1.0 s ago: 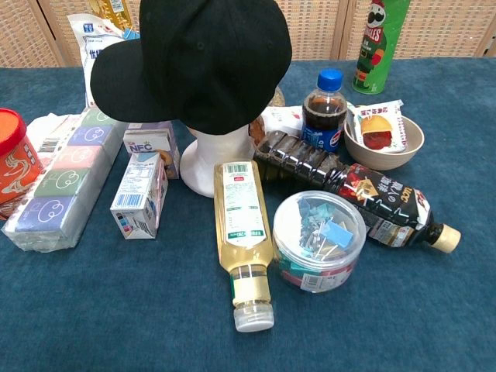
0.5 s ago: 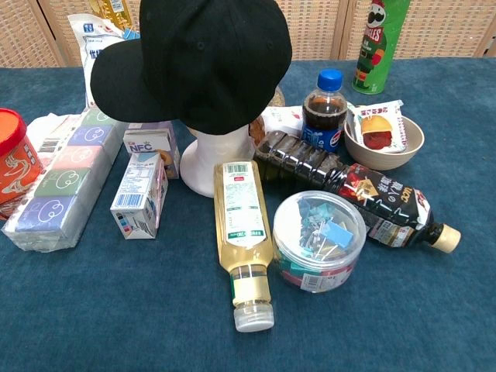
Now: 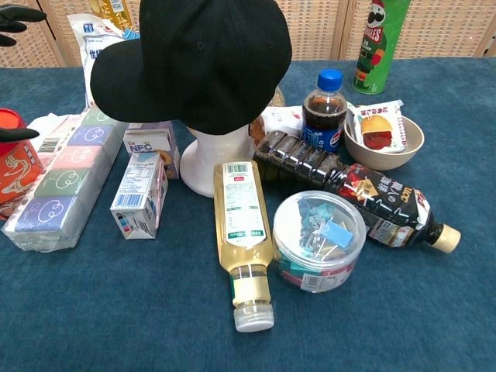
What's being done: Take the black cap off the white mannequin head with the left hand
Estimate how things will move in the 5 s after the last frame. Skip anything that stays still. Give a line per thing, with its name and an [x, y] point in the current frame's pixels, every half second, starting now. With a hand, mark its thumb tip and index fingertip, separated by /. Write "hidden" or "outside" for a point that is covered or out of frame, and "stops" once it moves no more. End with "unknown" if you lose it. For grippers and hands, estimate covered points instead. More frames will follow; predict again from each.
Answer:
black baseball cap: [198, 64] [198, 64] [198, 64] [198, 64] [200, 62] [202, 57] [200, 40] [194, 9] hidden hidden [113, 33]
left robot hand: [38, 133]/[45, 16] [87, 129]/[86, 17] [112, 124]/[105, 13] [127, 122]/[118, 15] [136, 119]/[133, 21] [126, 106]/[134, 37] [112, 70]/[112, 42] [118, 40]/[115, 7] outside outside [35, 31]/[29, 4]

